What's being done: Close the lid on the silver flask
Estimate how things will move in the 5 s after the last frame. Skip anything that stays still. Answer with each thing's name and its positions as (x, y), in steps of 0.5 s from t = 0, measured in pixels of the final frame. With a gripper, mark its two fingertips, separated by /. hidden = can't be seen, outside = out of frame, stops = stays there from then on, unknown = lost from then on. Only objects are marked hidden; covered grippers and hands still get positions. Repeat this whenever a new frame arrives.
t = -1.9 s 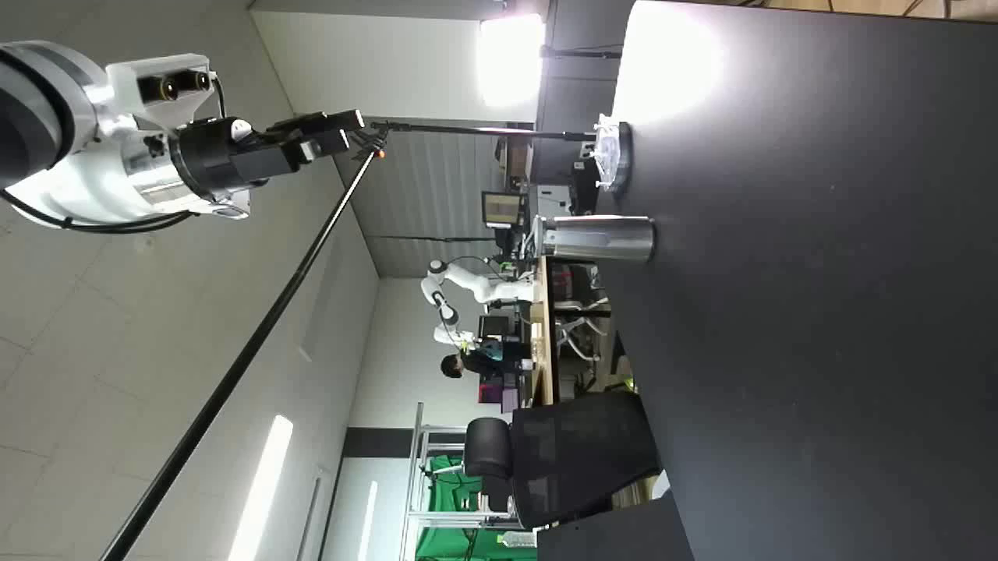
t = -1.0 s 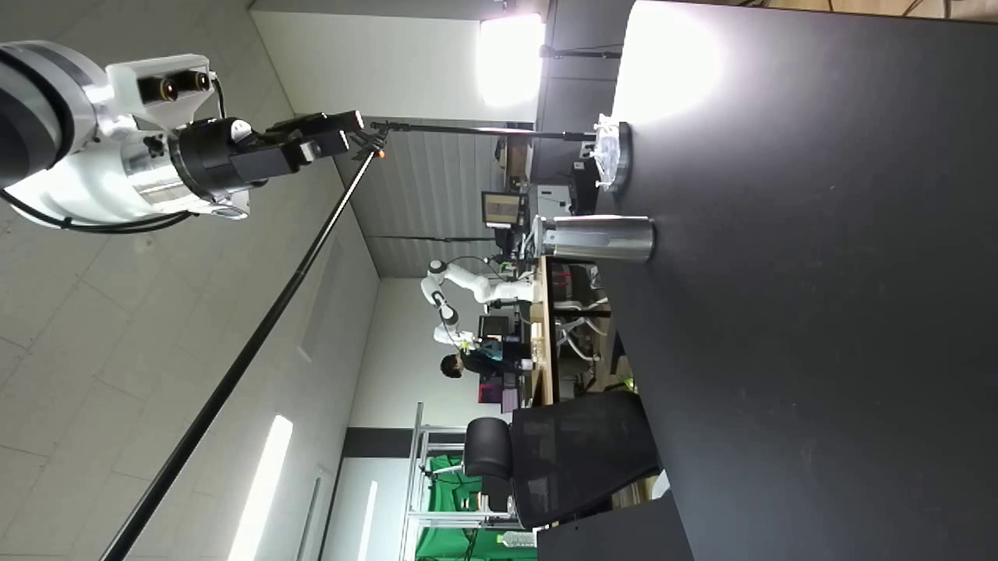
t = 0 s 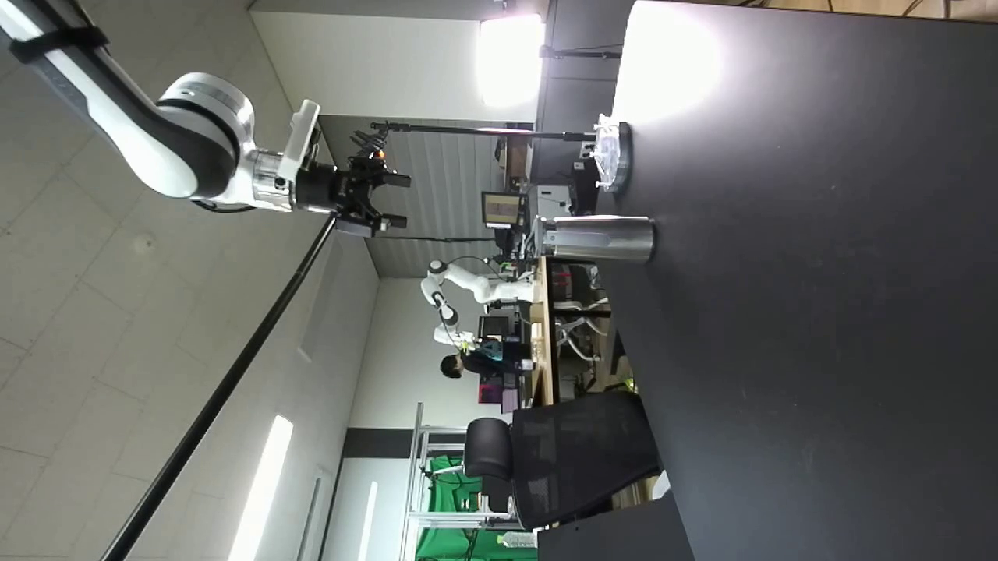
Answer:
gripper: (410, 181)/(407, 223) (421, 187)/(419, 230) (433, 201)/(431, 241) (447, 219)/(444, 255) (460, 237)/(457, 268) (472, 238)/(469, 258) (483, 239)/(480, 249) (496, 239)/(493, 243) (507, 240)/(504, 244) (515, 243)/(512, 247) (520, 243)/(517, 248)

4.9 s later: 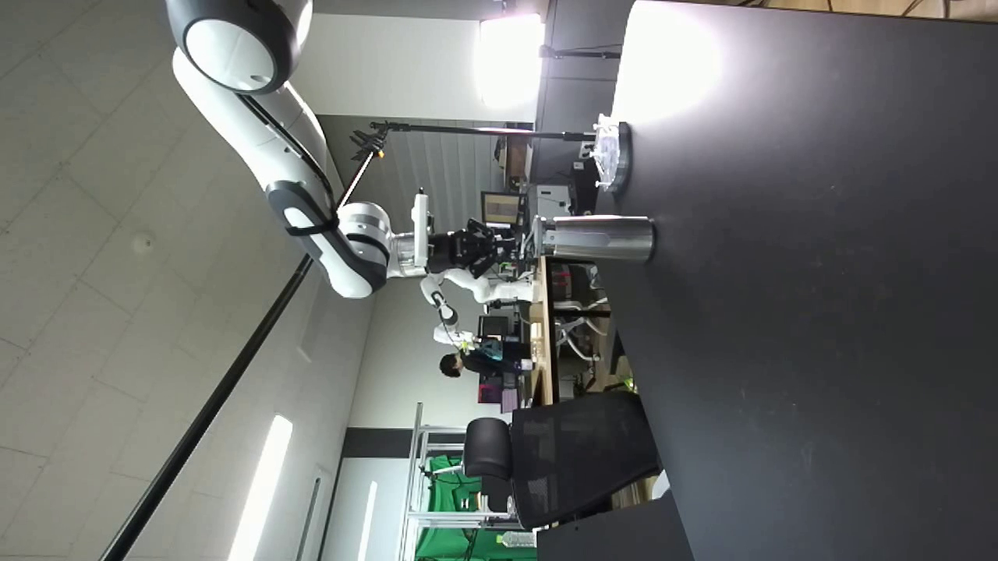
gripper: (519, 243)/(516, 248) (524, 245)/(521, 249) (526, 245)/(522, 249) (529, 245)/(526, 249) (533, 243)/(530, 248) (533, 242)/(529, 248) (532, 242)/(529, 248) (533, 252)/(530, 258) (533, 256)/(530, 262) (532, 256)/(528, 263) (505, 269)/(503, 275)

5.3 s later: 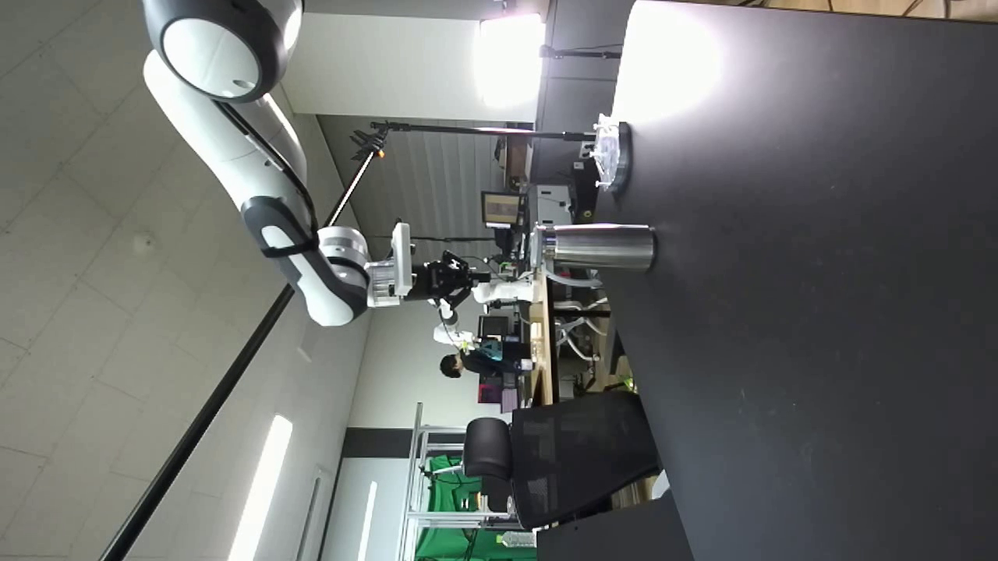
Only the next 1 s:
gripper: (491, 276)/(490, 282) (465, 292)/(468, 314) (456, 304)/(454, 337)

